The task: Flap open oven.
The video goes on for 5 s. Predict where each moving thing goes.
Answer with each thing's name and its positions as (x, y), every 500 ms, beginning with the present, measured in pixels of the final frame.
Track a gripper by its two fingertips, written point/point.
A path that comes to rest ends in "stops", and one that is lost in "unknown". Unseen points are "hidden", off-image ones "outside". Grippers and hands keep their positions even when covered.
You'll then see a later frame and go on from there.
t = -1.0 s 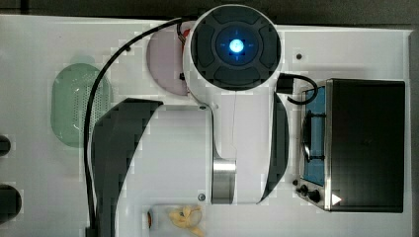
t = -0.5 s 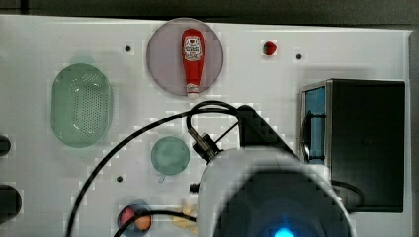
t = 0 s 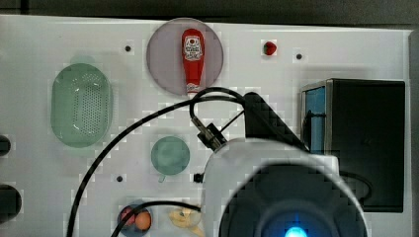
blue oven door with black handle: (314, 135) (314, 135) (314, 135) (314, 135) (314, 135) (314, 135) (314, 135) (308, 135) (300, 135) (293, 135) (281, 134)
gripper: (242, 172)/(223, 150) (241, 170)/(231, 159) (266, 156)/(255, 150) (308, 147)/(296, 143) (326, 146)/(315, 143) (321, 145)/(310, 142) (322, 142)/(311, 140) (319, 140)/(308, 139) (304, 138)/(293, 138) (284, 134)/(274, 135) (257, 140)/(249, 141)

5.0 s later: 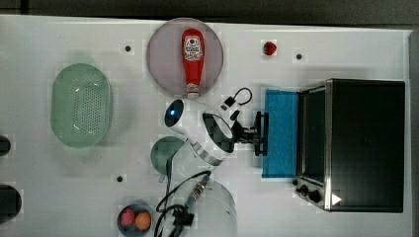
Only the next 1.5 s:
gripper: (255, 141)/(248, 142) (250, 142)/(243, 142) (228, 126)/(221, 121) (211, 104)/(203, 96)

